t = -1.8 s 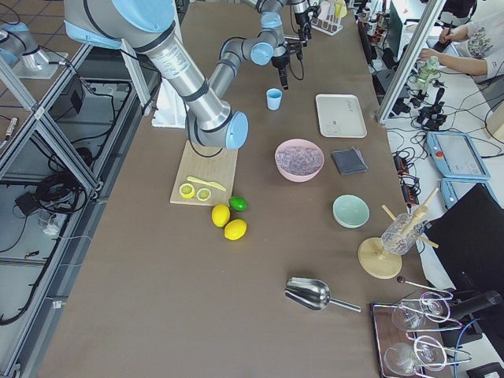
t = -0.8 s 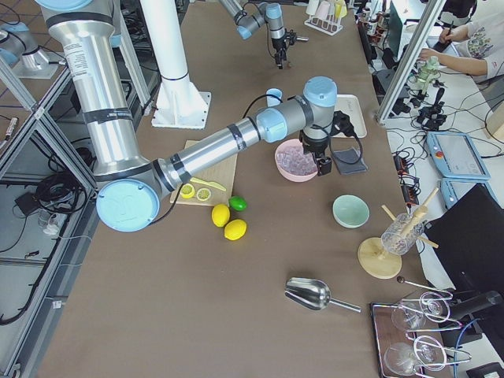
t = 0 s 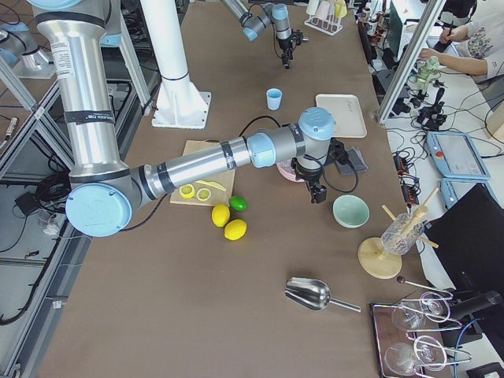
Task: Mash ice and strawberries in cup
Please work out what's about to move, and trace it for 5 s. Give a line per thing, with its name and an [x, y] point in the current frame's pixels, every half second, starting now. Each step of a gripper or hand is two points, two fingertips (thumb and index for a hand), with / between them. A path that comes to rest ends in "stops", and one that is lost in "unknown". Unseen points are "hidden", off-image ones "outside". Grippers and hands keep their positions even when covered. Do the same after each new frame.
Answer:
robot's left gripper: [290, 60]/[286, 69] [290, 63]/[288, 68] [294, 62]/[293, 65] [298, 60]/[297, 63] [276, 85]/[276, 88] [267, 89]/[267, 92] [273, 83]/[274, 87] [276, 84]/[276, 88] [278, 78]/[278, 88] [301, 45]/[300, 55] [308, 32]/[305, 42]
robot's right gripper: [299, 180]/[314, 201] [298, 180]/[313, 201] [298, 181]/[313, 201] [298, 182]/[312, 203] [290, 197]/[303, 219] [282, 207]/[294, 229] [277, 210]/[290, 233] [277, 210]/[290, 232] [278, 209]/[291, 231] [283, 203]/[295, 226] [285, 193]/[298, 214]

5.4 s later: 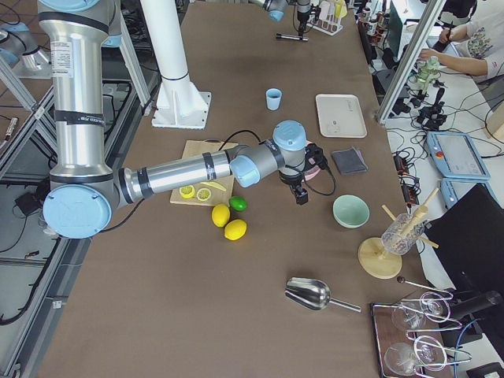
steel muddler with black tip: [292, 37] [292, 37] [292, 37] [292, 37] [292, 36] [298, 36] [305, 35] [313, 35] [313, 36] [311, 40] [293, 57]
robot's left gripper: [302, 30]/[299, 39] [297, 30]/[294, 38] [294, 34]/[293, 38] [294, 36]/[294, 38] [295, 34]/[293, 40] [295, 36]/[294, 39] [302, 36]/[301, 39] [323, 30]/[323, 32] [334, 18]/[334, 21] [314, 33]/[314, 35] [293, 51]/[292, 54]
robot's right gripper: [287, 180]/[299, 200] [288, 172]/[300, 191] [286, 176]/[298, 195] [285, 176]/[297, 196] [286, 177]/[297, 196] [287, 177]/[298, 196] [286, 177]/[298, 196] [286, 177]/[297, 197] [279, 181]/[289, 202] [272, 192]/[281, 213] [268, 196]/[276, 218]

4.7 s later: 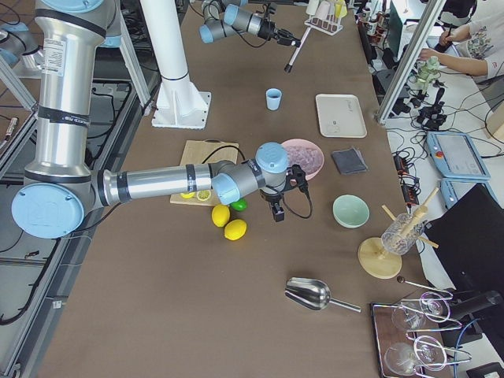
steel muddler with black tip: [298, 49] [289, 63] [286, 67] [284, 66] [283, 65] [282, 71] [283, 76] [292, 61] [302, 46] [303, 36] [292, 33]
hand on the right: [446, 39]/[443, 43] [445, 40]/[441, 43] [446, 40]/[441, 44] [447, 41]/[442, 44] [449, 41]/[443, 44] [450, 46]/[443, 48] [450, 51]/[444, 51] [449, 47]/[444, 48] [448, 43]/[444, 45] [446, 38]/[441, 41] [444, 36]/[438, 38]
robot's left gripper: [302, 42]/[302, 44] [290, 58]/[290, 60] [285, 68]/[284, 71] [284, 65]/[284, 68] [285, 58]/[284, 60] [284, 69]/[283, 71] [284, 71]/[283, 73] [296, 61]/[295, 63] [319, 43]/[319, 45] [304, 32]/[304, 34] [294, 31]/[293, 34]
robot's right gripper: [269, 195]/[277, 217] [268, 195]/[276, 218] [269, 193]/[277, 216] [269, 194]/[276, 217] [268, 194]/[276, 217] [268, 194]/[276, 217] [269, 194]/[277, 217] [269, 193]/[277, 216] [266, 194]/[275, 217] [273, 190]/[282, 212] [277, 186]/[288, 207]

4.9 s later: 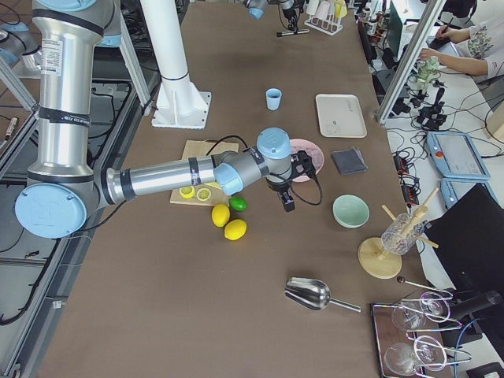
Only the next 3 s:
hand on the right: [443, 35]/[437, 38] [446, 38]/[441, 40] [447, 39]/[442, 41] [448, 39]/[442, 41] [448, 39]/[443, 41] [448, 43]/[442, 44] [448, 48]/[442, 48]
robot's left gripper: [295, 31]/[295, 34] [293, 30]/[291, 34] [306, 2]/[304, 10] outside outside outside outside
robot's right gripper: [277, 186]/[287, 208] [278, 186]/[288, 208] [277, 186]/[288, 208] [276, 189]/[285, 211] [276, 195]/[285, 218] [284, 190]/[295, 213] [299, 180]/[312, 203]

